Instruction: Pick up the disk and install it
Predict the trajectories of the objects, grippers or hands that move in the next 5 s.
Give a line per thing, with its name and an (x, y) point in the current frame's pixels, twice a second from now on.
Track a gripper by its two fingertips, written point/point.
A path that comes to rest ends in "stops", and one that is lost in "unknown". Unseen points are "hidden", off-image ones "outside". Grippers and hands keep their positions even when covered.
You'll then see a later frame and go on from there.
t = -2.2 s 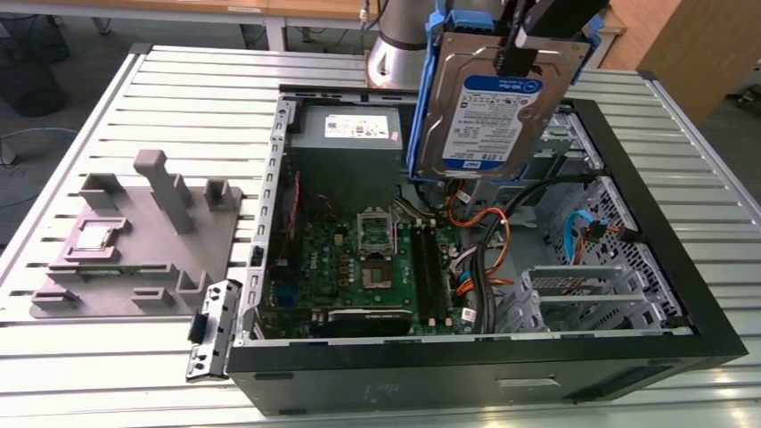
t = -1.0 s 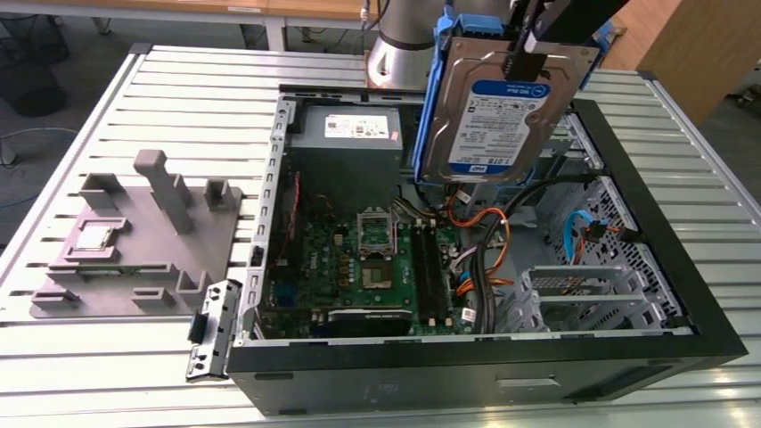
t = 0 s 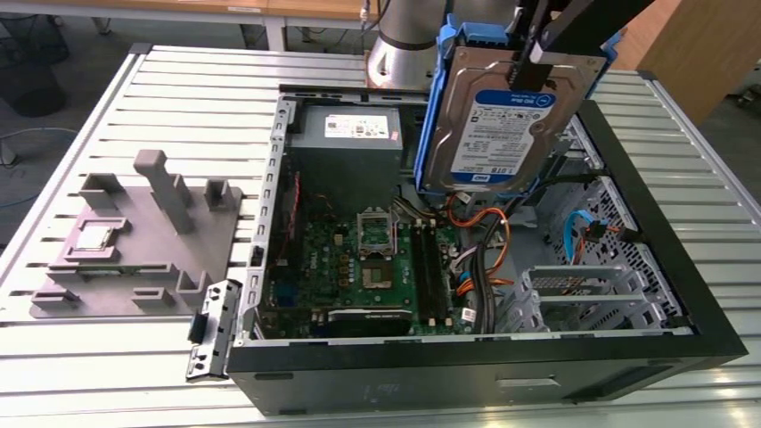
hard disk in blue caddy: (505, 113) (506, 114) (508, 115) (513, 116) (518, 116) (522, 116) (523, 118) (524, 119) stops
gripper: (510, 63)/(518, 85) (512, 65)/(519, 87) (512, 65)/(519, 87) (515, 65)/(523, 87) (526, 66)/(534, 88) (532, 66)/(540, 88) (532, 67)/(541, 89) (533, 69)/(542, 92) stops

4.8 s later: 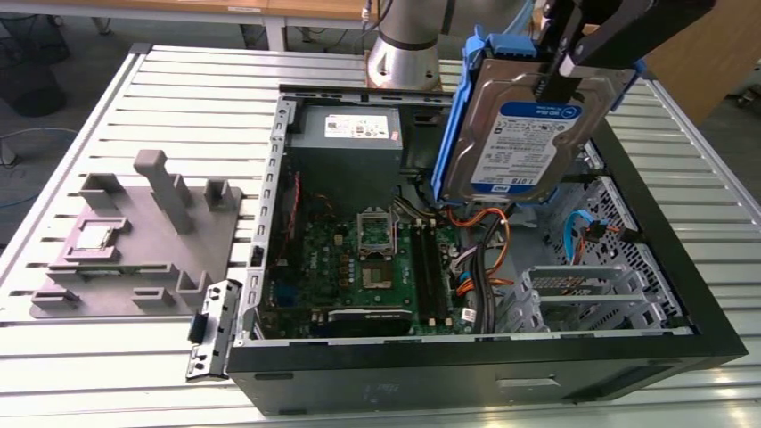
hard disk in blue caddy: (526, 124) (526, 125) (527, 126) (528, 127) (532, 138) (536, 149) (541, 160) (550, 167) (564, 171) (578, 176) (592, 181)
gripper: (535, 73)/(544, 96) (536, 74)/(545, 97) (536, 74)/(545, 98) (537, 76)/(546, 99) (540, 83)/(549, 107) (546, 96)/(556, 122) (552, 107)/(562, 135) (556, 116)/(567, 145) (561, 125)/(573, 154) (578, 129)/(591, 159) (604, 130)/(618, 160)

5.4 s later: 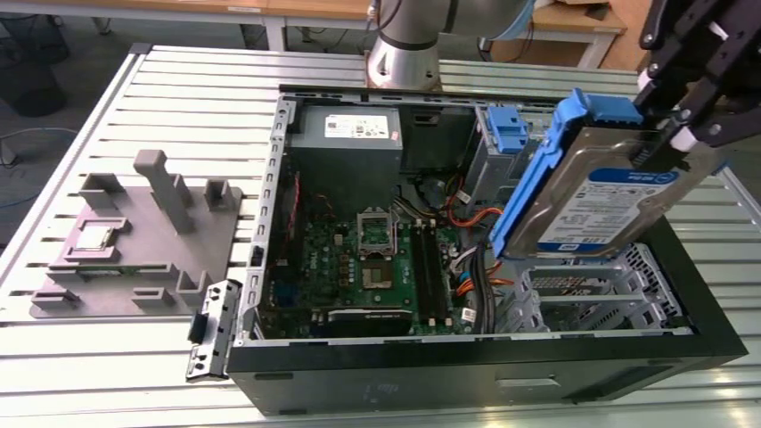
hard disk in blue caddy: (603, 184) (627, 186) (652, 187) (671, 189) (667, 197) (662, 206) (653, 215) (647, 220) (641, 224) (637, 228) (634, 229)
gripper: (628, 131)/(643, 161) (659, 132)/(677, 161) (691, 132)/(711, 161) (707, 136)/(727, 165) (703, 146)/(722, 175) (696, 156)/(714, 185) (688, 168)/(706, 196) (681, 177)/(697, 206) (677, 181)/(693, 210) (670, 188)/(686, 216) (668, 190)/(684, 218)

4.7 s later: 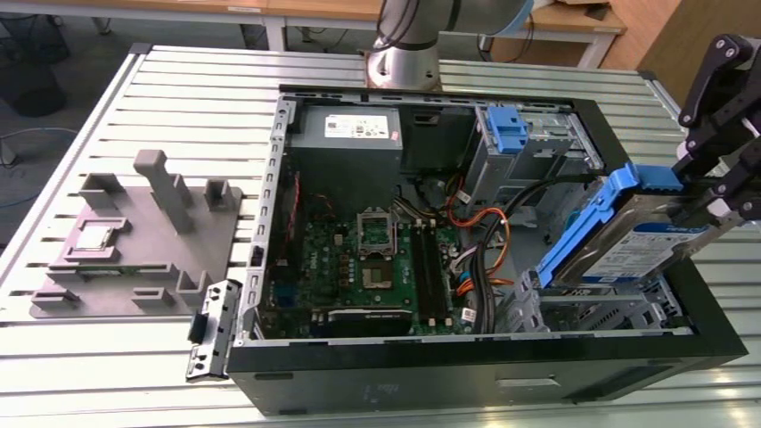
hard disk in blue caddy: (635, 229) (634, 229) (634, 229) (637, 228) (638, 227) (637, 227) (636, 227) (632, 228) (628, 230) (624, 234) (619, 240)
gripper: (669, 189)/(685, 217) (668, 190)/(683, 218) (669, 189)/(684, 218) (672, 186)/(688, 214) (673, 186)/(689, 214) (671, 186)/(687, 214) (671, 186)/(686, 214) (666, 187)/(682, 215) (663, 190)/(678, 218) (658, 195)/(673, 223) (652, 201)/(666, 228)

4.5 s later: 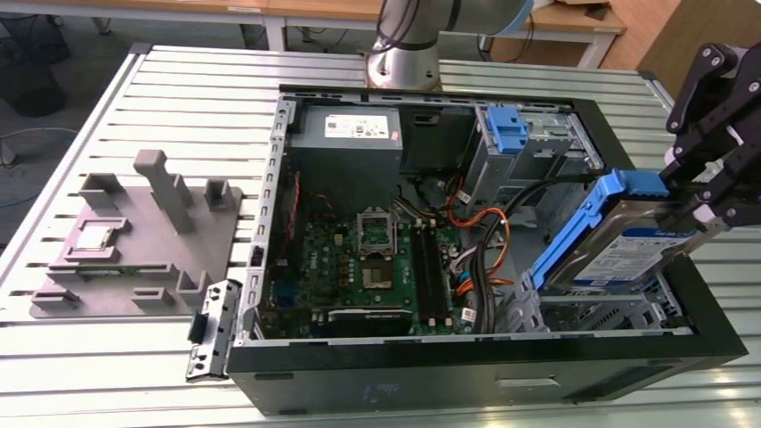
hard disk in blue caddy: (624, 234) (619, 240) (614, 245) (609, 251) (604, 257) (597, 264) (585, 278) (562, 302) stops
gripper: (658, 195)/(673, 223) (652, 201)/(666, 228) (646, 208)/(659, 235) (639, 215)/(652, 242) (633, 221)/(645, 248) (631, 224)/(643, 250) (630, 220)/(645, 254) (628, 217)/(646, 258) (622, 224)/(640, 264) (616, 230)/(633, 270) (611, 232)/(627, 271)

